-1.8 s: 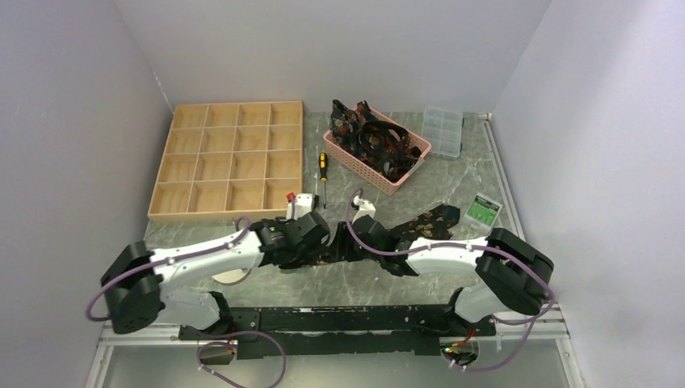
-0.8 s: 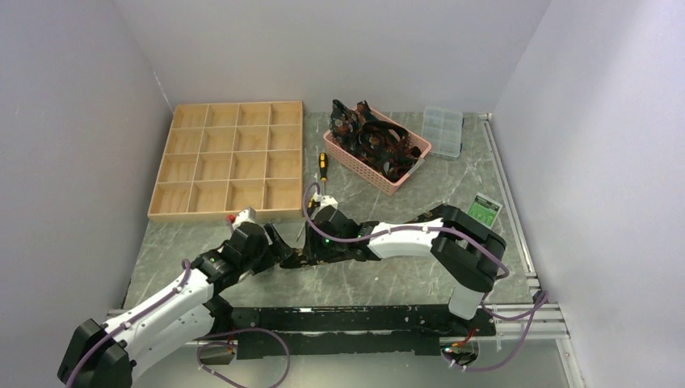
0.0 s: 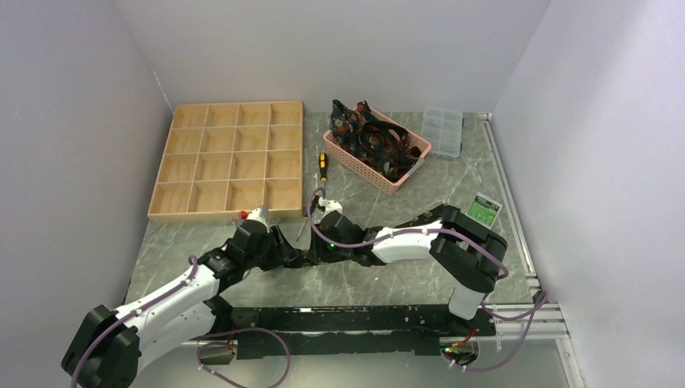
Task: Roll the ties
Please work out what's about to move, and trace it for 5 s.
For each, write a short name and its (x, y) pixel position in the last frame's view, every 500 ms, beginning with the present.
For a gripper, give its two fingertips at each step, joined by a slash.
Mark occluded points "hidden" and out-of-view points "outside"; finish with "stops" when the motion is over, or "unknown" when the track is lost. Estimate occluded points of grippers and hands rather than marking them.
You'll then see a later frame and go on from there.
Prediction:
dark patterned tie: (381, 240) (376, 239) (369, 237) (363, 236) stops
robot's left gripper: (286, 258)/(298, 254) (290, 262)/(295, 260) (289, 257)/(290, 256) (272, 254)/(273, 254) (275, 249)/(276, 249) (286, 247)/(286, 247) (276, 253)/(277, 253) (276, 254)/(277, 254) (273, 255)/(274, 255) (283, 255)/(284, 255) (290, 252)/(291, 252)
robot's right gripper: (308, 255)/(317, 253) (309, 255)/(316, 253) (308, 254)/(321, 251) (330, 242)/(344, 239) (351, 241)/(365, 240) (356, 246)/(369, 245) (312, 249)/(318, 250) (290, 248)/(292, 249) (282, 253)/(283, 253) (277, 258)/(278, 258) (297, 247)/(303, 249)

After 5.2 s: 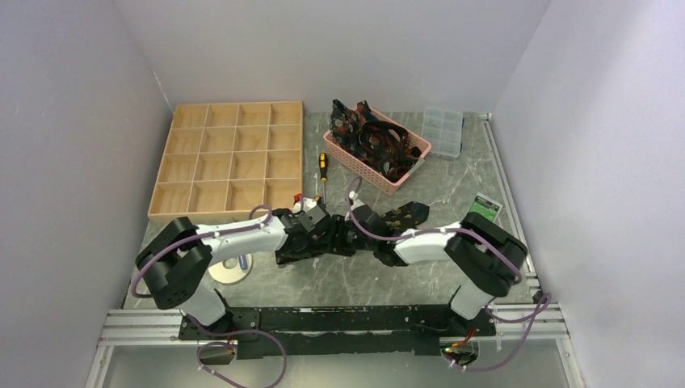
dark patterned tie: (359, 236) (359, 236) (359, 235) (359, 233) (360, 231) (361, 230) (359, 224) (357, 218) stops
robot's left gripper: (294, 252)/(295, 253) (294, 248)/(312, 251) (273, 258)/(295, 253) (282, 264)/(286, 263) (293, 268)/(293, 268) (290, 249)/(290, 249) (287, 243)/(287, 243) (288, 235)/(288, 235) (279, 248)/(279, 248) (284, 233)/(284, 233) (266, 250)/(277, 244)
robot's right gripper: (314, 247)/(323, 249) (334, 245)/(347, 244) (310, 245)/(324, 241) (311, 238)/(324, 234) (331, 240)/(344, 237) (350, 259)/(358, 257) (347, 230)/(354, 231) (352, 225)/(358, 225) (353, 239)/(361, 238) (350, 240)/(359, 239) (311, 221)/(328, 219)

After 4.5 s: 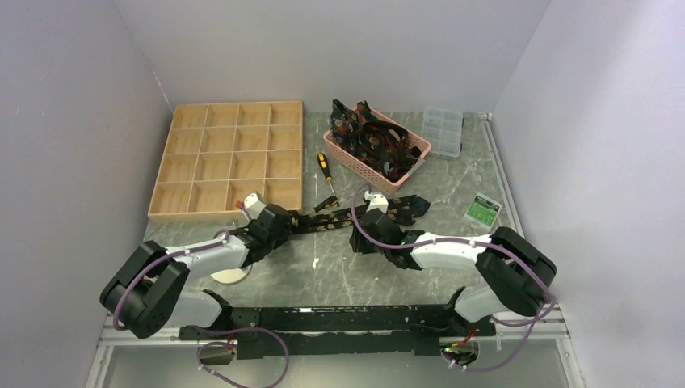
dark patterned tie: (356, 217) (354, 217) (354, 217) (353, 217) (352, 218) (352, 218) (349, 218) (345, 219) stops
robot's left gripper: (284, 233)/(284, 233) (266, 250)/(277, 244) (259, 241)/(273, 230) (264, 236)/(278, 224) (273, 237)/(285, 226) (280, 229)/(284, 225) (276, 226)/(276, 226) (268, 228)/(268, 228) (271, 227)/(271, 227) (276, 226)/(277, 226) (281, 224)/(282, 224)
robot's right gripper: (350, 241)/(359, 240) (310, 220)/(327, 218) (295, 219)/(310, 217) (294, 221)/(304, 220) (301, 224)/(309, 224) (301, 224)/(309, 223) (303, 222)/(316, 221) (291, 224)/(296, 224) (284, 232)/(287, 232) (292, 235)/(297, 235) (332, 238)/(338, 238)

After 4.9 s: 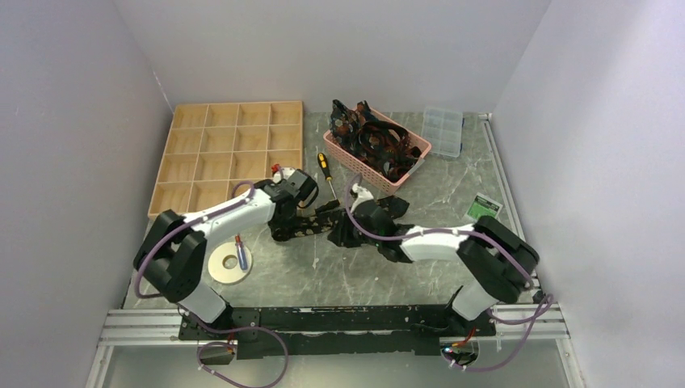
robot's left gripper: (279, 224)/(280, 224) (293, 224)/(303, 225) (293, 221)/(323, 222) (255, 230)/(280, 218) (270, 229)/(289, 216) (277, 227)/(295, 216) (289, 229)/(301, 222) (276, 224)/(294, 216) (297, 253)/(297, 253) (291, 241)/(291, 241) (283, 241)/(283, 241)
robot's right gripper: (328, 237)/(334, 237) (352, 244)/(358, 243) (346, 242)/(357, 240) (303, 218)/(318, 215) (302, 224)/(316, 221) (312, 223)/(325, 222) (313, 223)/(325, 221) (314, 223)/(327, 222) (318, 211)/(333, 210) (327, 214)/(343, 214) (328, 215)/(343, 214)

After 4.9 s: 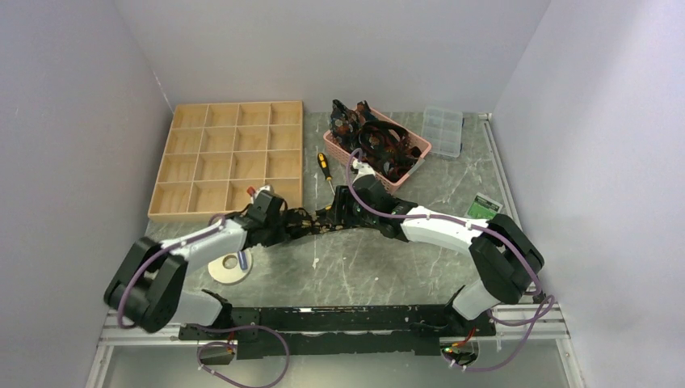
robot's left gripper: (284, 238)/(284, 238) (299, 245)/(299, 245) (292, 235)/(292, 235) (287, 237)/(287, 237) (271, 233)/(272, 233) (266, 224)/(280, 214) (279, 223)/(292, 214) (285, 227)/(296, 220) (289, 226)/(299, 219) (294, 227)/(298, 224) (291, 226)/(292, 225)
robot's right gripper: (328, 215)/(343, 214) (327, 216)/(341, 216) (326, 217)/(341, 216) (315, 223)/(331, 221) (299, 223)/(313, 223) (298, 220)/(304, 222) (299, 224)/(304, 225) (304, 225)/(307, 227) (305, 225)/(308, 227) (305, 225)/(308, 227) (305, 219)/(319, 223)

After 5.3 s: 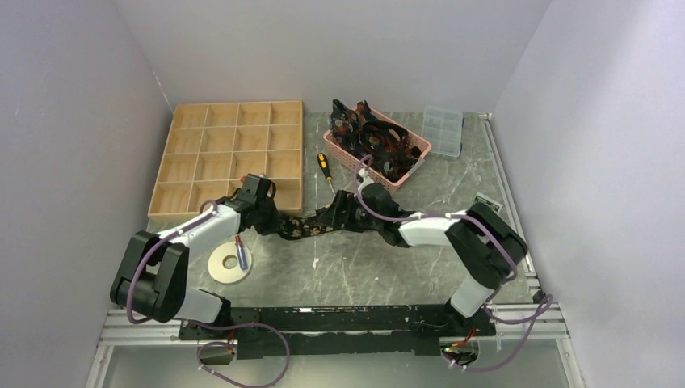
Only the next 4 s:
dark patterned tie: (335, 222) (328, 224) (327, 225) (330, 225) (332, 226) (332, 226) (330, 226) (320, 229) (317, 230)
robot's left gripper: (282, 229)/(284, 229) (269, 232)/(270, 231) (273, 234)/(275, 234) (287, 231)/(288, 231) (293, 231)/(300, 234) (298, 230)/(315, 234) (283, 227)/(309, 225) (243, 237)/(266, 223) (239, 239)/(260, 223)
robot's right gripper: (318, 221)/(336, 224) (343, 233)/(362, 235) (355, 237)/(375, 239) (360, 243)/(380, 245) (360, 243)/(380, 244) (360, 243)/(380, 244) (354, 238)/(374, 238) (317, 228)/(337, 225) (294, 229)/(313, 224)

